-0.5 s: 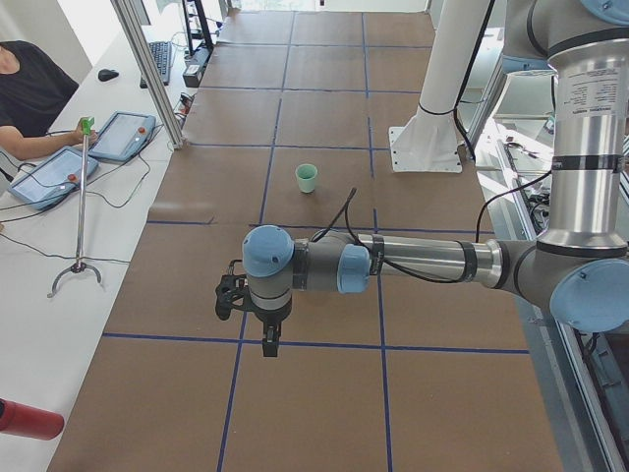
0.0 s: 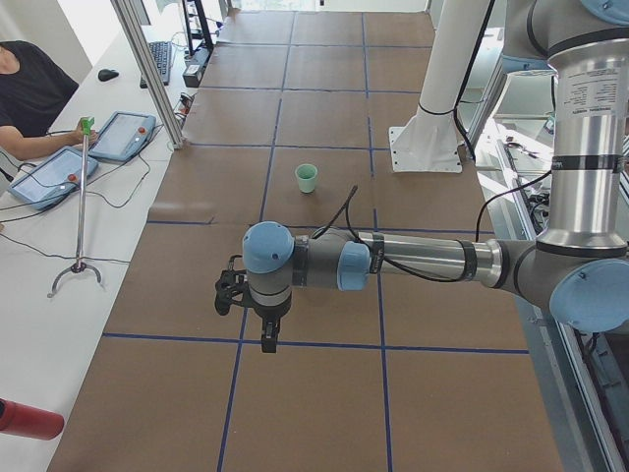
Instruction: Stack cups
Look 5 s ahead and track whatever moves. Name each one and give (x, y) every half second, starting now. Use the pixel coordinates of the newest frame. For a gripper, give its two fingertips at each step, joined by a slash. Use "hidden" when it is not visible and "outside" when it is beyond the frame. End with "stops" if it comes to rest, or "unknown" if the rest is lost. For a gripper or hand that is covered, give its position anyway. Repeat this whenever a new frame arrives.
light green cup: hidden hidden (295, 268) (295, 268) (295, 268) (295, 268) (295, 262) (296, 244) (289, 214) (284, 175) (290, 155)
robot's left gripper: (272, 345)/(276, 308) (267, 339)/(273, 303) (270, 309)/(274, 277) (284, 293)/(284, 264) (292, 292)/(292, 265) (297, 293)/(297, 266) (297, 289)/(297, 275) (296, 263)/(296, 262) (295, 228)/(295, 227) (284, 179)/(284, 178) (296, 163)/(296, 163)

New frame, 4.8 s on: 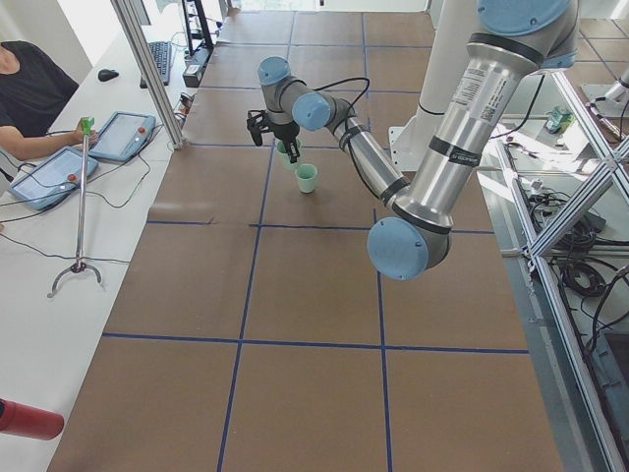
light green cup: (289, 154) (293, 157) (296, 160) (299, 163) (302, 166) (304, 168) (305, 170) stops
robot's left gripper: (294, 163)/(294, 162) (299, 167)/(299, 167) (302, 168)/(302, 168) (302, 170)/(302, 170) (305, 172)/(304, 171) (308, 173)/(308, 172) (310, 174)/(307, 165) (304, 172)/(297, 152) (278, 200)/(276, 176) (254, 276)/(256, 247) (288, 340)/(287, 305)

